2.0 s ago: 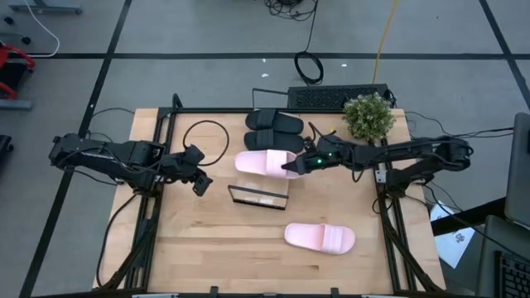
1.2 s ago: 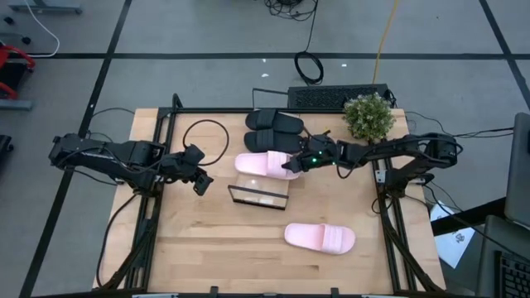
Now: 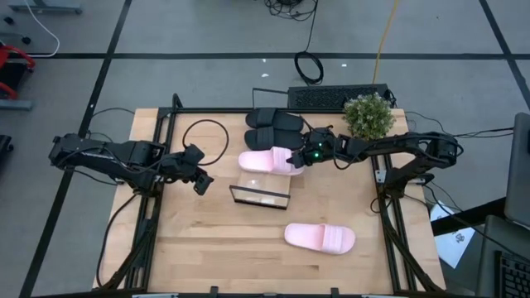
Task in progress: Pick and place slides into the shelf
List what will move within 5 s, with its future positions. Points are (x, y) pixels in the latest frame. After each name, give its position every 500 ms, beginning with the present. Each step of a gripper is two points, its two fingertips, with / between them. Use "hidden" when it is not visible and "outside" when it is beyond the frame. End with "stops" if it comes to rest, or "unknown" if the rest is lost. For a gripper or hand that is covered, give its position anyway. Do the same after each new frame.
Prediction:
robot's right gripper: (288, 159)/(289, 159) (289, 160)/(289, 159) (286, 160)/(288, 160) (286, 159)/(289, 158) (289, 161)/(291, 160) (293, 159)/(292, 157) (311, 202)/(310, 198) (298, 219)/(297, 215) (287, 220)/(286, 216) (283, 212)/(284, 207) (285, 209)/(286, 205)

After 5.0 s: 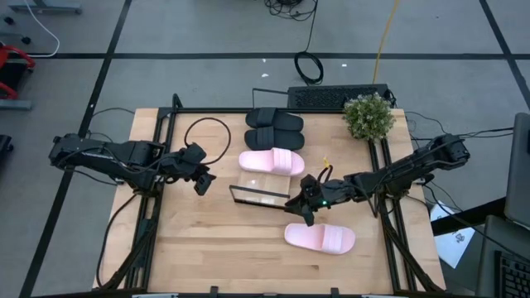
robot's right gripper: (285, 209)/(286, 205) (285, 206)/(286, 202) (286, 206)/(288, 202) (286, 203)/(288, 199) (290, 197)/(293, 193) (294, 193)/(296, 189) (296, 192)/(299, 188) (301, 187)/(304, 183) stops

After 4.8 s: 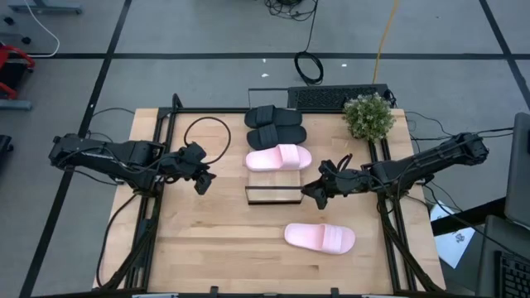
robot's right gripper: (302, 190)/(304, 186) (300, 191)/(303, 187) (300, 191)/(303, 187) (301, 191)/(303, 187) (300, 190)/(304, 186) (298, 191)/(302, 186) (299, 193)/(303, 188) (305, 189)/(309, 184) (323, 207)/(323, 202) (344, 235)/(348, 231) (344, 237)/(350, 238)

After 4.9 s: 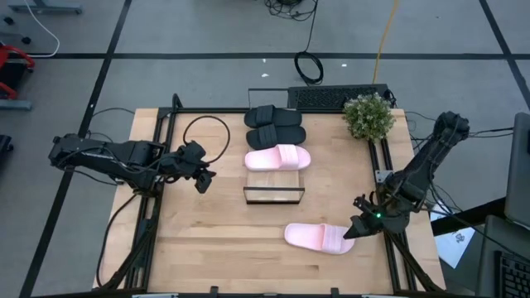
pink slide: (320, 238) (320, 238) (320, 238) (318, 238) (316, 238) (308, 235) (302, 198) (311, 143) (284, 154) (278, 168) (279, 174)
robot's right gripper: (345, 238)/(351, 238) (342, 234)/(347, 236) (336, 235)/(342, 238) (328, 235)/(333, 238) (330, 236)/(331, 237) (327, 238)/(327, 238) (324, 202)/(324, 202) (335, 151)/(335, 151) (298, 150)/(298, 150) (292, 161)/(292, 161) (291, 168)/(291, 168)

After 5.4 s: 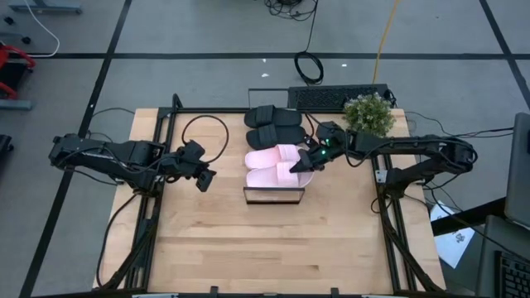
pink slide: (280, 176) (277, 175) (277, 178) (279, 182) (280, 184) stops
robot's right gripper: (290, 171)/(290, 171) (287, 171)/(287, 171) (287, 174)/(287, 174) (289, 180)/(289, 180) (291, 182)/(291, 182) (292, 184)/(292, 184) (292, 184)/(293, 185) (291, 183)/(294, 186) (293, 184)/(295, 186) (296, 188)/(299, 190) (298, 189)/(301, 191)

